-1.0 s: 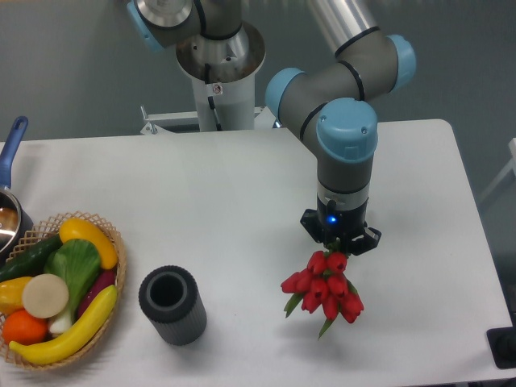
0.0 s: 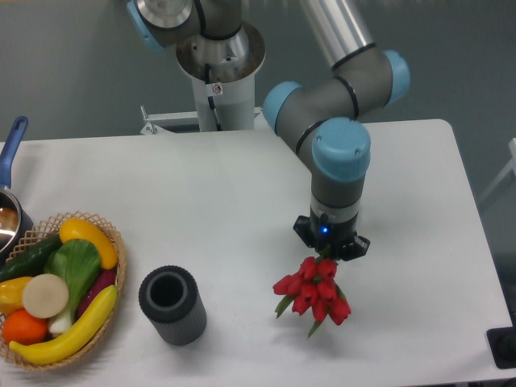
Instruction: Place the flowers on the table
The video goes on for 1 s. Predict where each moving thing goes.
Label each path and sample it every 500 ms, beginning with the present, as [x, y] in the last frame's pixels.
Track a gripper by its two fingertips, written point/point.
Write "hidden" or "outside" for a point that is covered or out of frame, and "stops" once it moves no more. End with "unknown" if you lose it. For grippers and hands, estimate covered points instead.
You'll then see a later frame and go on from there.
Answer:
red tulip bouquet: [318, 277] [306, 289] [306, 295]
gripper: [321, 256]/[334, 260] [307, 264]/[328, 273] [299, 256]/[347, 275]

